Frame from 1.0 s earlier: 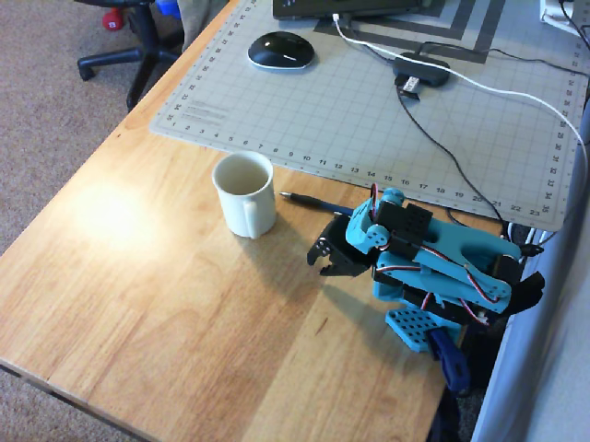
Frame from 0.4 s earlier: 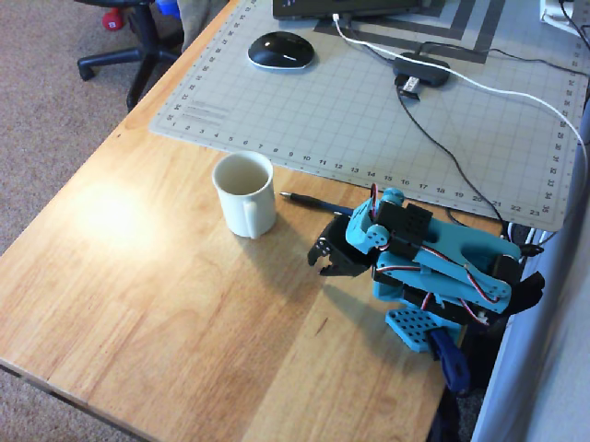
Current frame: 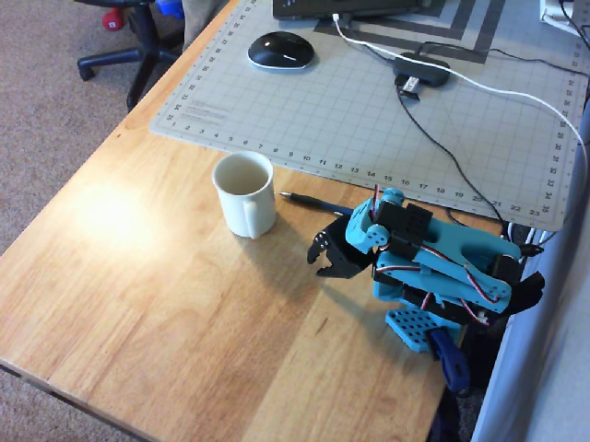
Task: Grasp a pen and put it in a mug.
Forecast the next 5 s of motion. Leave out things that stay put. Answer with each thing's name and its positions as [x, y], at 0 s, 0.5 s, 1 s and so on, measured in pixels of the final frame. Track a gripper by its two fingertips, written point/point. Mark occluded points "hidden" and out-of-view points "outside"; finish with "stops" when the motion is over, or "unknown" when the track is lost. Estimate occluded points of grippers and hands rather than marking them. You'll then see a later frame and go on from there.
black and blue pen: [326, 206] [326, 206] [326, 206] [326, 206] [325, 210] [319, 203] [313, 144] [260, 99] [213, 134] [221, 164] hidden
gripper: [317, 272]/[315, 268] [316, 257]/[314, 232] [315, 212]/[324, 189] [312, 219]/[323, 198] [316, 218]/[324, 203] [317, 216]/[318, 214] [310, 146]/[312, 144] [254, 102]/[256, 99] [205, 133]/[206, 130] [220, 173]/[221, 170] [219, 172]/[225, 157]

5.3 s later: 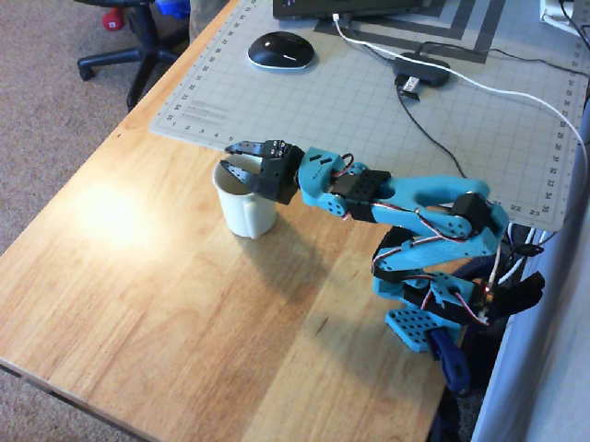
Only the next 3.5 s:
black and blue pen: hidden [257, 192] [285, 214] [289, 234] [293, 251] stops
white mug: [245, 194] [249, 196] [271, 217] [268, 224] [266, 230] stops
gripper: [222, 160]/[223, 156] [268, 197]/[267, 194] [299, 217]/[295, 212] [323, 220]/[317, 211] [332, 217]/[326, 208] [332, 241]/[329, 238] [327, 255]/[326, 254] [327, 255]/[326, 254]

